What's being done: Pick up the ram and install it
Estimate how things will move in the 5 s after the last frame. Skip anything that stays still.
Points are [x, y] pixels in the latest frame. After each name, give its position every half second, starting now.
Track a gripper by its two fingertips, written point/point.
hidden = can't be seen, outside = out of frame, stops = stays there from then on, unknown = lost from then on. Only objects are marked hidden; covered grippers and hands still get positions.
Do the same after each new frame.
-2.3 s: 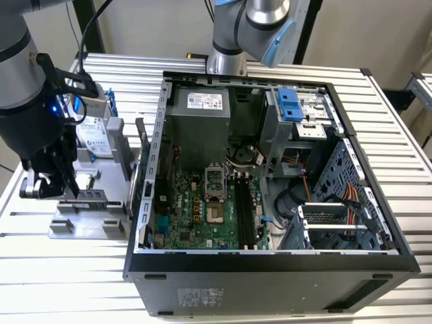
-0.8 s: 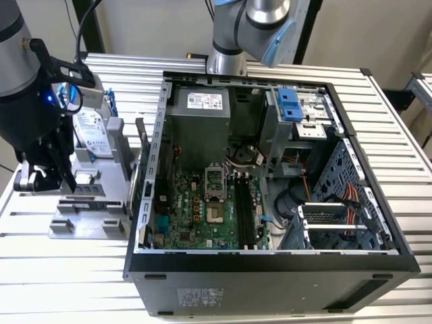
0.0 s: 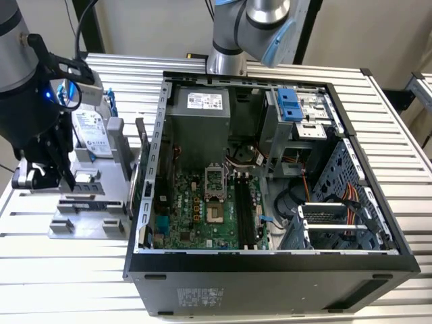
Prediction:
RAM stick: [67, 188] [66, 187] [65, 186] [65, 185] [64, 184] [64, 183] [63, 182] [62, 181] [61, 180] stops
black robot gripper: [68, 190]/[70, 186] [68, 188]/[70, 185] [67, 187]/[69, 184] [67, 186]/[69, 183] [66, 185]/[68, 182] [66, 184]/[68, 181] [65, 183]/[67, 180] [64, 182]/[66, 179] [64, 181]/[66, 178] stops

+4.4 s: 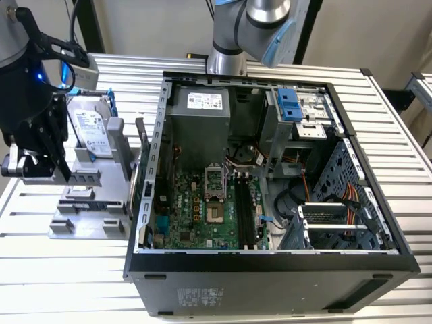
RAM stick: [61, 179] [60, 178] [60, 177] [59, 176] [59, 176] [58, 175] [57, 173] [56, 171] [55, 169] [53, 167] [52, 165]
black robot gripper: [63, 180]/[65, 177] [63, 179]/[65, 176] [62, 179]/[64, 175] [62, 178]/[64, 174] [61, 177]/[63, 173] [60, 176]/[62, 172] [59, 174]/[62, 171] [58, 172]/[60, 169] [57, 170]/[59, 167] [56, 168]/[58, 165] [55, 166]/[57, 163]

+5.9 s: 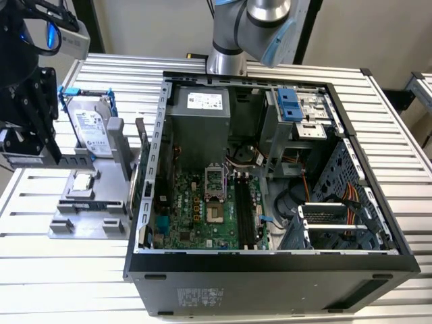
RAM stick: [49, 161] [48, 159] [47, 157] [46, 155] [45, 153] [44, 151] [42, 149] [41, 147] [40, 145] stops
black robot gripper: [53, 163]/[55, 159] [51, 161]/[53, 157] [50, 159]/[52, 154] [49, 157]/[51, 153] [48, 155]/[50, 151] [47, 153]/[49, 149] [46, 150]/[48, 146] [44, 148]/[46, 144] [43, 146]/[45, 142] stops

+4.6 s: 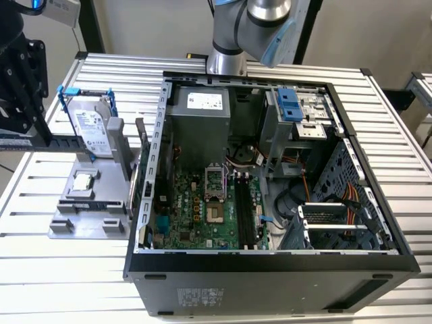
RAM stick: [39, 143] [39, 143] [39, 143] [43, 143] [47, 143] [51, 143] [54, 143] [57, 143] [61, 143] [64, 143] [69, 143]
black robot gripper: [42, 144]/[44, 140] [42, 144]/[44, 140] [42, 144]/[44, 140] [46, 144]/[48, 140] [51, 144]/[53, 140] [55, 144]/[57, 140] [58, 145]/[60, 141] [62, 145]/[64, 141] [65, 145]/[67, 141] [69, 145]/[71, 141] [73, 145]/[75, 141]

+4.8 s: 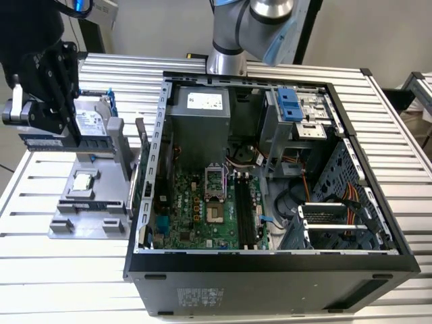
RAM stick: [67, 143] [71, 143] [75, 144] [78, 144] [82, 144] [85, 144] [88, 144] [92, 144] [96, 144] [100, 144] [105, 144]
black robot gripper: [71, 145]/[73, 141] [75, 145]/[77, 141] [79, 145]/[81, 141] [82, 145]/[84, 141] [86, 145]/[88, 141] [89, 145]/[91, 141] [93, 145]/[95, 141] [97, 145]/[99, 141] [101, 146]/[103, 142] [105, 146]/[107, 142] [110, 146]/[111, 142]

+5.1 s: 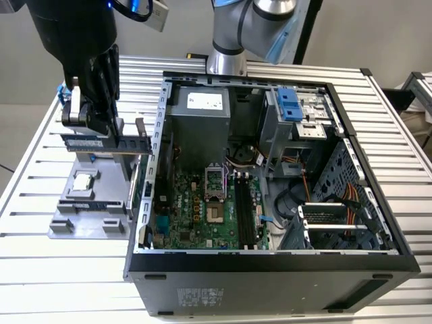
RAM stick: [106, 144] [111, 144] [115, 144] [120, 144] [125, 144] [128, 144] [132, 144] [136, 144] [140, 144] [144, 145] [147, 145]
black robot gripper: [111, 146]/[112, 142] [115, 146]/[116, 142] [120, 146]/[121, 142] [125, 146]/[126, 142] [129, 146]/[130, 142] [133, 146]/[134, 142] [137, 146]/[138, 142] [141, 146]/[142, 142] [144, 146]/[146, 142] [148, 146]/[149, 142] [151, 146]/[152, 142]

